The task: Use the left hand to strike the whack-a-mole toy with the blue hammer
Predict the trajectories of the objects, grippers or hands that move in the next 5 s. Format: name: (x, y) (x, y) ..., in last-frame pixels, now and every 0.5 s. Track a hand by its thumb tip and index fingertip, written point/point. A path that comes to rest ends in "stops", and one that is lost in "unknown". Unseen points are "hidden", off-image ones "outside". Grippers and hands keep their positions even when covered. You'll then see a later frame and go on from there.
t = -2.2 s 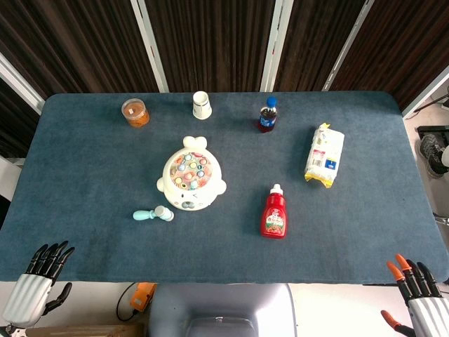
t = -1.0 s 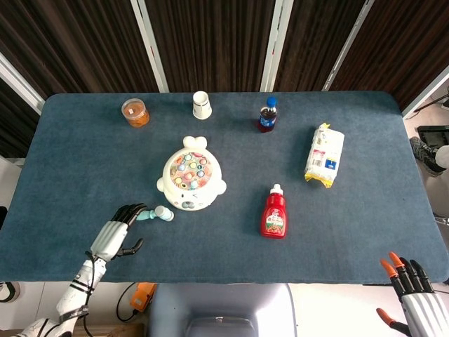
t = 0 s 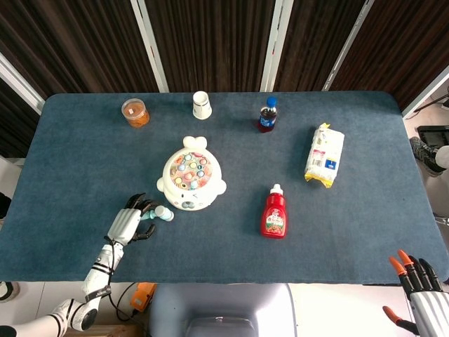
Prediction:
light blue toy hammer: (154, 214) (154, 214) (155, 214) (155, 216) (154, 216) (154, 214) (148, 211) (145, 198) (158, 183) (176, 173) (179, 175)
left robot hand: (154, 225)/(156, 204) (153, 222)/(156, 206) (154, 221)/(156, 207) (156, 220)/(157, 207) (156, 219)/(157, 208) (155, 218)/(155, 206) (150, 215)/(146, 201) (148, 204)/(142, 189) (161, 190)/(155, 176) (177, 179)/(173, 167) (180, 180)/(177, 168)

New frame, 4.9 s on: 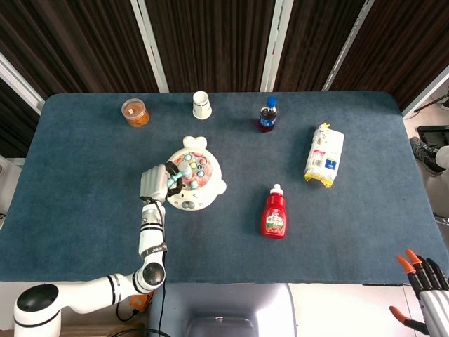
light blue toy hammer: (179, 176) (179, 175) (181, 177) (182, 175) (175, 170) (174, 168) (174, 171) (173, 180) (162, 205) (153, 216) (151, 215)
left robot hand: (180, 180)/(177, 168) (180, 179)/(177, 168) (182, 181)/(180, 171) (184, 179)/(181, 168) (178, 175)/(174, 164) (175, 173)/(172, 163) (176, 176)/(172, 165) (175, 185)/(172, 173) (164, 210)/(163, 197) (154, 220)/(155, 207) (152, 219)/(154, 206)
right robot hand: (390, 307)/(397, 256) (392, 307)/(400, 256) (394, 307)/(401, 256) (395, 308)/(404, 256) (395, 307)/(405, 256) (395, 306)/(404, 256) (396, 307)/(405, 256) (393, 308)/(401, 258) (386, 312)/(391, 260) stops

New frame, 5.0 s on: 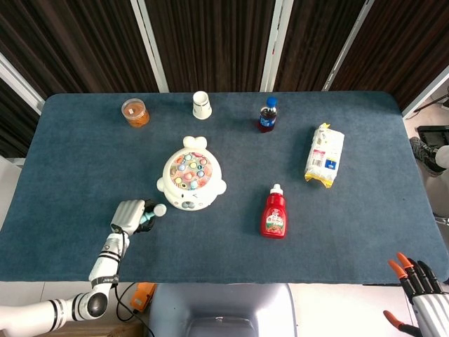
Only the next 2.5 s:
left robot hand: (152, 219)/(154, 206) (152, 218)/(153, 204) (150, 218)/(153, 198) (150, 216)/(154, 191) (149, 216)/(151, 191) (145, 216)/(145, 190)

